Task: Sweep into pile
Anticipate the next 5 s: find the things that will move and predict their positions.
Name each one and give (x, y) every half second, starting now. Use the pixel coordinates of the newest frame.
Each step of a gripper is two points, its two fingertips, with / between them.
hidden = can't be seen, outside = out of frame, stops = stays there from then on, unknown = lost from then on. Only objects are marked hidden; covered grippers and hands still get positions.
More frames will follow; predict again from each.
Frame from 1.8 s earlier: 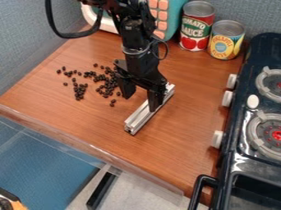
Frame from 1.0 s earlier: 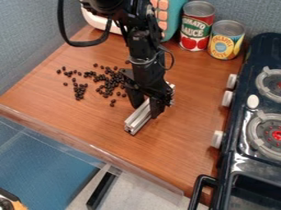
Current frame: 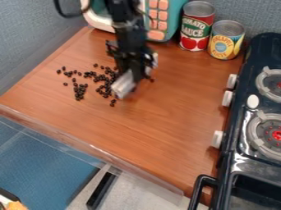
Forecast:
silver metal bar: (135, 75) (86, 64) (62, 61) (54, 64) (58, 71) (64, 79) (68, 81) (84, 84) (99, 89) (112, 94) (112, 83)
dark beans: (108, 82) (108, 82) (108, 82) (108, 82) (109, 83) (110, 83) (110, 83) (115, 84) (121, 87) (128, 92) (134, 96)
black robot gripper: (125, 77)/(137, 82) (75, 64)/(87, 69) (52, 61)/(63, 66) (45, 64)/(55, 69) (48, 71)/(58, 77) (54, 80)/(65, 85) (58, 82)/(69, 88) (74, 86)/(86, 91) (89, 91)/(101, 97) (102, 96)/(114, 102) (102, 84)/(115, 89)

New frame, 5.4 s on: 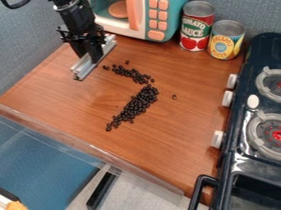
silver metal bar: (94, 57) (86, 54) (85, 59) (93, 66) (108, 71) (121, 74) (127, 78) (133, 86) (132, 84) (127, 67) (129, 52)
dark beans: (134, 96) (134, 96) (134, 96) (135, 96) (136, 96) (137, 97) (139, 99) (142, 101) (144, 104) (146, 106) (146, 106)
black robot gripper: (84, 57)/(96, 62) (76, 54)/(87, 59) (76, 60)/(86, 65) (84, 67)/(94, 73) (99, 73)/(109, 78) (112, 75)/(122, 81) (119, 79)/(129, 86) (125, 87)/(134, 95) (123, 84)/(133, 92) (117, 67)/(127, 74) (120, 52)/(129, 59)

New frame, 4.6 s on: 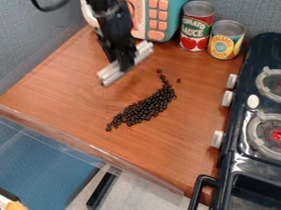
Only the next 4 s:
silver metal bar: (126, 63) (131, 52) (139, 55) (143, 69) (145, 77) (146, 81) (148, 85) (123, 59) (93, 58)
black robot gripper: (116, 64)/(126, 71) (122, 53)/(131, 60) (131, 54)/(139, 61) (136, 69)/(142, 77) (137, 76)/(143, 84) (139, 81)/(144, 90) (140, 85)/(146, 94) (115, 60)/(122, 67) (83, 59)/(93, 65)

